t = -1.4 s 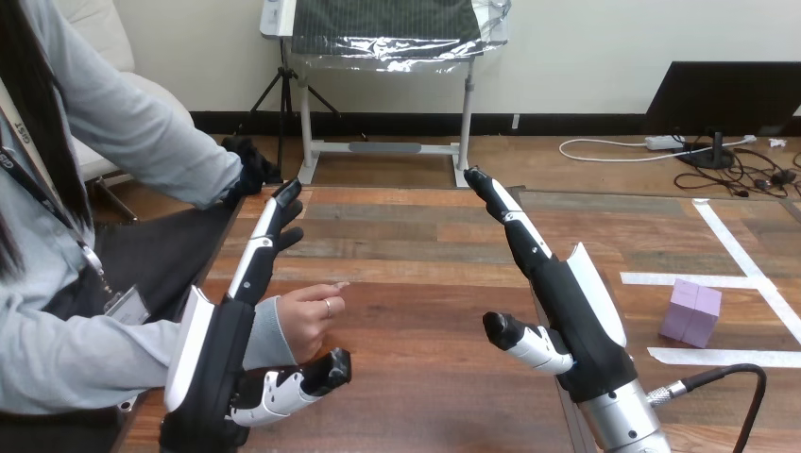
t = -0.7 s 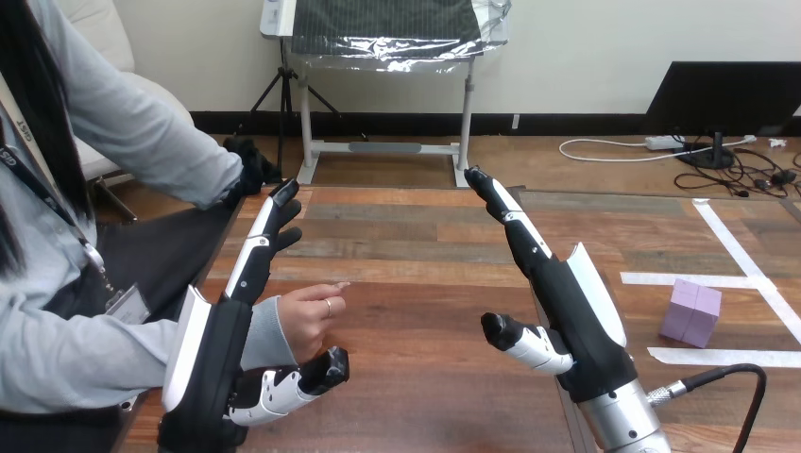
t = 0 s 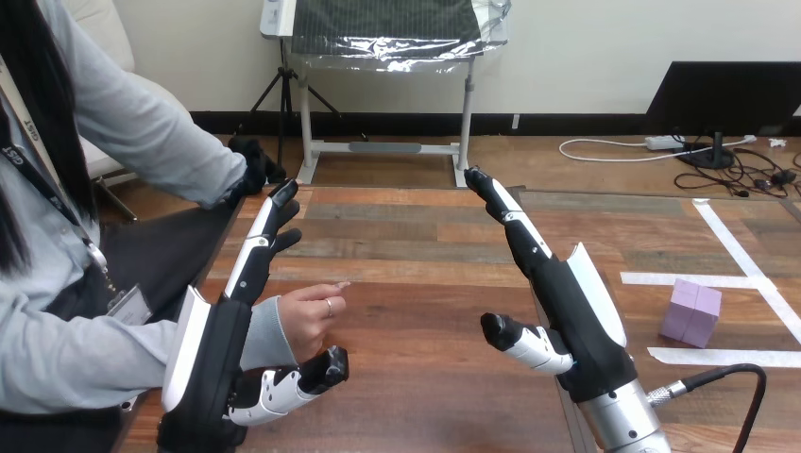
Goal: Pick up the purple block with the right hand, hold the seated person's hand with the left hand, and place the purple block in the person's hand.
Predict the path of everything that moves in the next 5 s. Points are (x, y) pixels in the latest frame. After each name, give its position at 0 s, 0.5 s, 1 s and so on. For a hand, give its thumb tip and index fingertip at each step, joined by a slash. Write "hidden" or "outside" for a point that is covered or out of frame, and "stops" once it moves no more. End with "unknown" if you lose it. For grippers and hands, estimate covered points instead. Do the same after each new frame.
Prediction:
left robot hand: (340, 359)/(295, 183) (341, 359)/(296, 183) (341, 359)/(296, 183) (342, 359)/(297, 183) (343, 360)/(299, 183) (342, 359)/(298, 183) (339, 358)/(295, 183) (338, 359)/(293, 181) (335, 362)/(290, 179) (329, 359)/(286, 174) (326, 359)/(283, 172)
right robot hand: (487, 322)/(469, 173) (489, 317)/(472, 175) (492, 312)/(476, 177) (505, 301)/(493, 178) (524, 269)/(527, 150) (541, 227)/(561, 108) (557, 185)/(589, 70) (576, 190)/(618, 91) (583, 195)/(636, 118) (596, 201)/(650, 132) (610, 209)/(666, 148)

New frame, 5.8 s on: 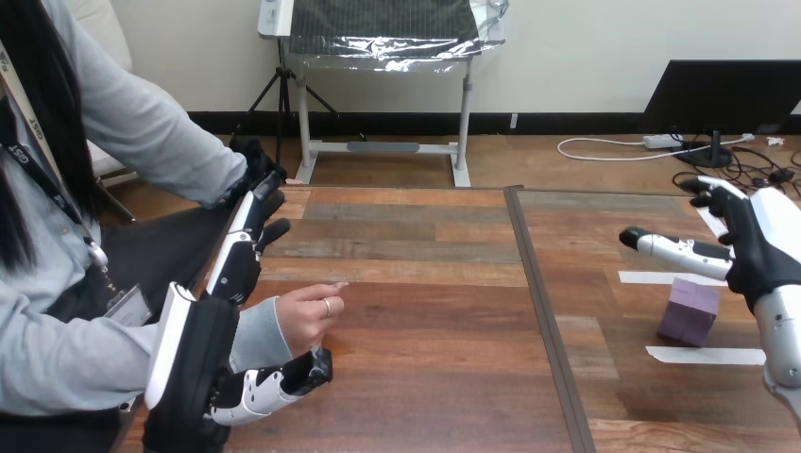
purple block: (690, 313) (690, 313) (690, 313) (690, 313) (690, 313) (688, 319) (685, 328) (683, 334) (682, 333) (683, 327) (683, 321)
left robot hand: (324, 360)/(280, 173) (327, 364)/(279, 174) (323, 374)/(277, 186) (320, 376)/(272, 188) (318, 380)/(268, 185) (313, 386)/(262, 184) (307, 391)/(256, 183) (301, 395)/(251, 183) (295, 396)/(246, 185) (292, 400)/(243, 181) (289, 403)/(240, 178)
right robot hand: (622, 235)/(682, 184) (625, 253)/(685, 206) (628, 262)/(688, 220) (626, 276)/(687, 239) (624, 294)/(684, 258) (626, 307)/(683, 272) (630, 319)/(683, 286) (632, 329)/(681, 297) (627, 331)/(677, 299) (628, 321)/(678, 295) (629, 311)/(679, 291)

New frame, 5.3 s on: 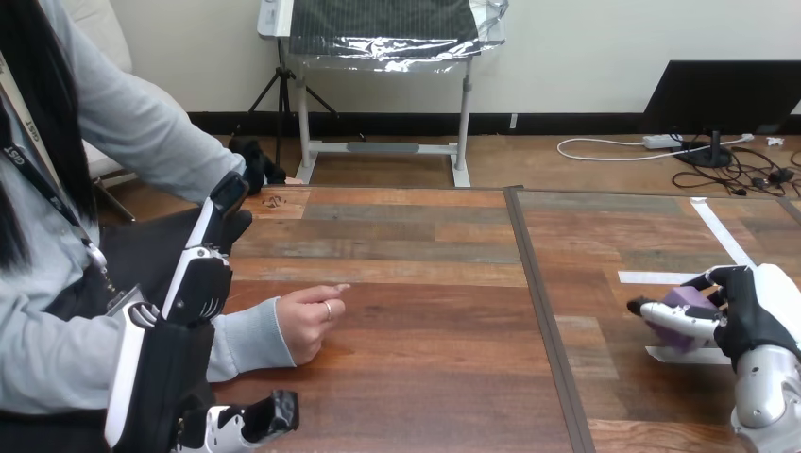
purple block: (683, 318) (670, 313) (652, 307) (640, 295) (627, 287) (615, 279) (603, 271) (594, 262) (590, 251) (581, 241) (577, 241)
left robot hand: (288, 405)/(238, 176) (307, 399)/(252, 179) (323, 379)/(265, 188) (335, 362)/(264, 193) (330, 369)/(268, 209) (325, 376)/(272, 225) (316, 380)/(275, 238) (299, 372)/(277, 241) (292, 362)/(288, 247) (287, 359)/(294, 257) (280, 369)/(291, 277)
right robot hand: (630, 305)/(680, 288) (619, 295)/(668, 282) (605, 288)/(652, 275) (593, 277)/(638, 264) (583, 267)/(622, 258) (573, 258)/(606, 252) (563, 249)/(592, 245) (557, 240)/(585, 237) (553, 227)/(580, 224) (544, 218)/(570, 215) (540, 218)/(567, 215)
person's hand with ring: (348, 287)/(343, 308) (355, 295)/(347, 314) (360, 302)/(350, 319) (363, 304)/(352, 320) (363, 304)/(353, 320) (364, 303)/(353, 320) (365, 303)/(355, 320) (368, 305)/(357, 321) (370, 307)/(358, 323) stops

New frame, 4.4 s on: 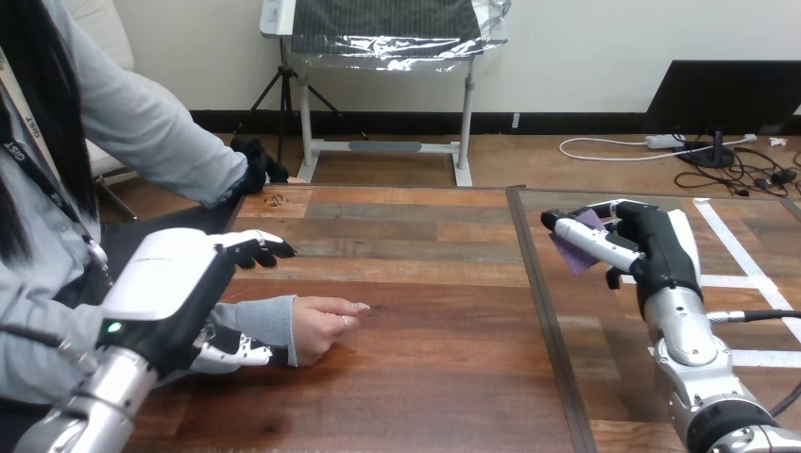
purple block: (582, 241) (578, 241) (573, 241) (572, 238) (571, 234) (569, 233) (567, 233) (562, 234) (551, 239) (545, 242) (527, 248)
left robot hand: (288, 357)/(294, 253) (281, 367)/(292, 273) (274, 377)/(289, 293) (273, 373)/(284, 295) (273, 370)/(279, 297) (276, 371)/(278, 299) (279, 371)/(277, 302) (280, 372)/(278, 303) (285, 372)/(283, 305) (293, 372)/(289, 304) (301, 369)/(298, 301)
right robot hand: (544, 218)/(571, 215) (541, 218)/(568, 215) (537, 219)/(564, 215) (535, 214)/(562, 211) (533, 210)/(559, 208) (531, 210)/(557, 207) (529, 210)/(554, 207) (524, 210)/(549, 207) (513, 216)/(538, 212) (508, 220)/(534, 215) (490, 226)/(516, 221)
person's hand with ring: (369, 307)/(357, 323) (371, 310)/(359, 325) (373, 313)/(360, 327) (375, 316)/(361, 330) (377, 319)/(362, 334) (380, 320)/(366, 335) (384, 320)/(370, 336) (386, 316)/(378, 341) (388, 304)/(406, 350) (390, 296)/(421, 357) (396, 288)/(431, 355)

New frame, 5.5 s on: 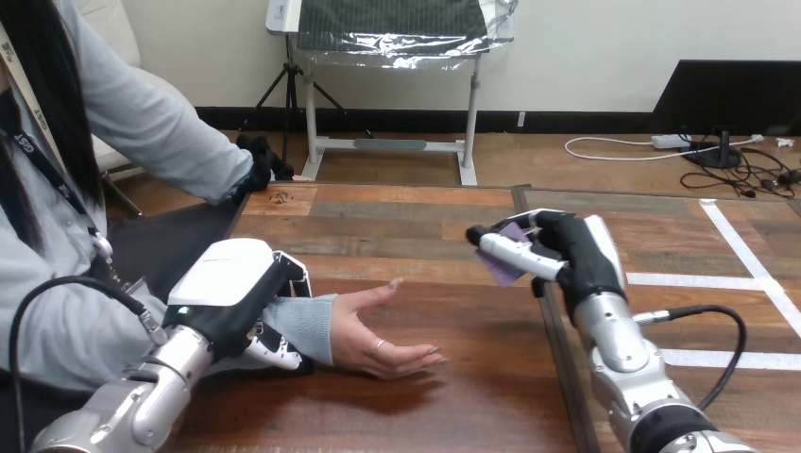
purple block: (506, 254) (491, 263) (476, 272) (462, 281) (448, 293) (441, 298) (439, 297) (437, 296) (436, 292) (435, 286) (434, 282)
left robot hand: (310, 365)/(307, 298) (318, 364)/(314, 296) (325, 363)/(321, 294) (333, 359)/(329, 290) (345, 348)/(338, 279) (355, 343)/(349, 274) (358, 344)/(353, 276) (360, 345)/(355, 277) (360, 342)/(355, 275) (361, 338)/(355, 270) (362, 333)/(356, 264)
right robot hand: (469, 234)/(494, 228) (454, 243)/(479, 237) (438, 253)/(463, 247) (423, 263)/(448, 257) (411, 276)/(437, 269) (405, 281)/(432, 273) (403, 280)/(435, 269) (403, 278)/(435, 266) (401, 272)/(432, 261) (400, 266)/(429, 255) (399, 262)/(428, 250)
person's hand with ring: (402, 280)/(441, 350) (405, 277)/(447, 346) (409, 273)/(454, 342) (414, 268)/(462, 337) (425, 254)/(473, 327) (435, 254)/(477, 326) (439, 264)/(471, 330) (439, 266)/(468, 329) (439, 262)/(465, 323) (441, 256)/(464, 317) (445, 251)/(465, 312)

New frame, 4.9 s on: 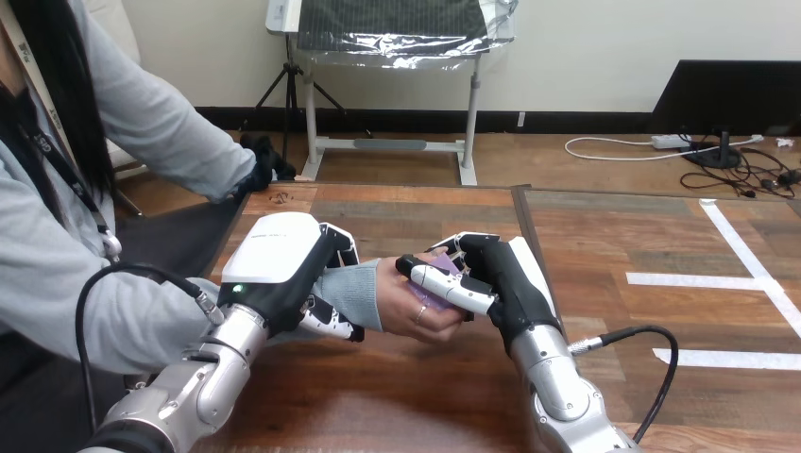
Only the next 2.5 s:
purple block: (434, 283) (434, 280) (441, 274) (453, 250) (447, 238) (442, 229)
left robot hand: (362, 334)/(355, 265) (363, 330)/(359, 259) (369, 322)/(368, 247) (377, 299)/(373, 196) (380, 289)/(364, 155) (382, 280)/(357, 121)
right robot hand: (399, 263)/(428, 250) (400, 259)/(429, 248) (407, 249)/(433, 241) (407, 233)/(456, 214) (419, 226)/(452, 199) (429, 220)/(449, 188)
person's hand with ring: (444, 252)/(464, 313) (446, 249)/(466, 309) (448, 244)/(464, 303) (454, 210)/(461, 292) (449, 198)/(458, 275) (444, 188)/(457, 262)

